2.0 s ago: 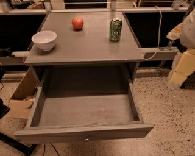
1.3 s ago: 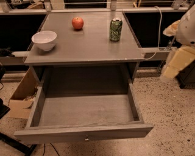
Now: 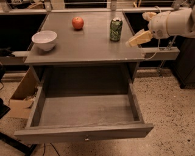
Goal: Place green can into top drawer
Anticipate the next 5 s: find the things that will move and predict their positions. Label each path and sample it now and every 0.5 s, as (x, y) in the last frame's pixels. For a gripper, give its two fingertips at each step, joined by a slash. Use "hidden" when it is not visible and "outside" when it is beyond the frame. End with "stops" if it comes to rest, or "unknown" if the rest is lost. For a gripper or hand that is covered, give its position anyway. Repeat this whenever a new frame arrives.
green can: (116, 30) (116, 30) (116, 30) (116, 29) (116, 29) (116, 28) (116, 28) (116, 23) (121, 20) (126, 22) (134, 46)
robot gripper: (127, 45)/(143, 15) (124, 43)/(142, 15) (120, 38)/(139, 15) (115, 33)/(134, 15) (112, 30)/(127, 16) (109, 26)/(119, 16) (108, 25)/(117, 17) (108, 20)/(117, 11) (112, 16)/(122, 6) (116, 19)/(127, 6) (124, 44)/(134, 30)

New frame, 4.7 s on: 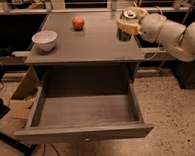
green can: (127, 25) (138, 56) (139, 66) (129, 71) (103, 86) (91, 89) (82, 93) (78, 96) (78, 96) (78, 96) (81, 98)
robot gripper: (117, 23)/(128, 9) (127, 54)/(137, 40) (128, 65)/(137, 51) (119, 69)/(128, 57) (93, 87)/(100, 73) (81, 90)/(88, 76) (72, 94)/(79, 81) (68, 97)/(74, 84) (68, 97)/(74, 84) (67, 98)/(74, 83) (68, 110)/(80, 77)

